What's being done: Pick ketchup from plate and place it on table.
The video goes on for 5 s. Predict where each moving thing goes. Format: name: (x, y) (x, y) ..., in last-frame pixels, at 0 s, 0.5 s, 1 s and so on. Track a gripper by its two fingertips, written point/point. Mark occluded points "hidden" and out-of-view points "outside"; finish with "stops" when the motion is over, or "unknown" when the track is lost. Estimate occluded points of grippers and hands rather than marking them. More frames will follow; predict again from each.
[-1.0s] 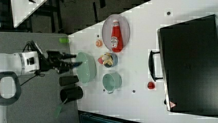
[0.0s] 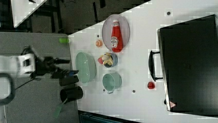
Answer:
red ketchup bottle: (116, 37) (116, 37) (116, 37) (114, 36) (112, 35) (109, 33) (108, 38) (109, 46) (109, 55) (121, 60) (133, 66)
robot gripper: (70, 61)/(79, 72) (94, 56)/(100, 61) (113, 50)/(116, 52) (116, 46)/(119, 47) (117, 42)/(120, 43) (114, 41)/(118, 42) (112, 47)/(116, 48) (111, 58)/(116, 60) (110, 69)/(115, 72) (116, 70)/(124, 74) (122, 71)/(132, 76)

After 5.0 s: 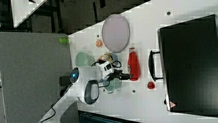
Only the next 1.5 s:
robot gripper: (123, 71)/(133, 76) (109, 65)/(119, 71) (90, 64)/(100, 74) (71, 64)/(81, 76)

